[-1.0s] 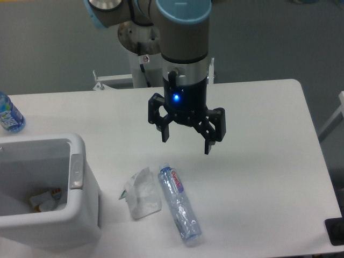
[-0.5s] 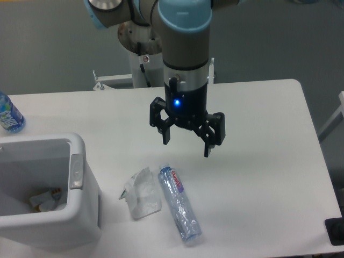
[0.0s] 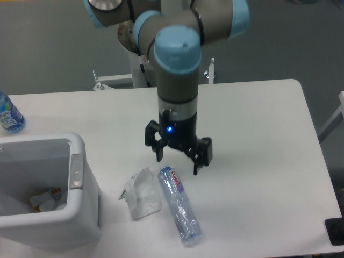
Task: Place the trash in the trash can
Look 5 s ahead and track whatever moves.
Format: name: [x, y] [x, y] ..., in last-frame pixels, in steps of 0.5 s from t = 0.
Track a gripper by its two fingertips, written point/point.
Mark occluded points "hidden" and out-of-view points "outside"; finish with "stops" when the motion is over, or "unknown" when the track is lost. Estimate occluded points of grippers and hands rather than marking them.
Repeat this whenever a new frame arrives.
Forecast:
crumpled white wrapper: [142, 194] [142, 194] [142, 194] [143, 196] [144, 203] [145, 220] [135, 217] [64, 187] [37, 186] [52, 199] [52, 199]
gripper: [192, 171]/[159, 160] [168, 196]/[140, 180] [148, 202]/[122, 186] [138, 201]/[129, 197] [134, 202]/[134, 202] [127, 214]/[127, 214] [131, 218]/[131, 218] [45, 164]/[45, 164] [38, 167]/outside [70, 172]/[21, 154] [179, 219]/[141, 218]

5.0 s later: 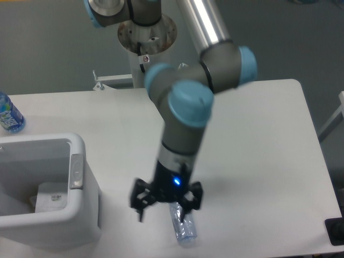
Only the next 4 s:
clear plastic bottle with red label: [180, 205] [180, 205] [180, 206] [180, 206] [182, 210] [166, 211] [104, 195] [22, 186] [48, 186]
gripper: [179, 219]/[141, 218] [204, 223]/[173, 225] [199, 224]/[169, 225] [192, 227]/[170, 228] [191, 227]/[173, 228] [194, 245]/[168, 246] [94, 214]/[58, 206] outside [46, 195]/outside

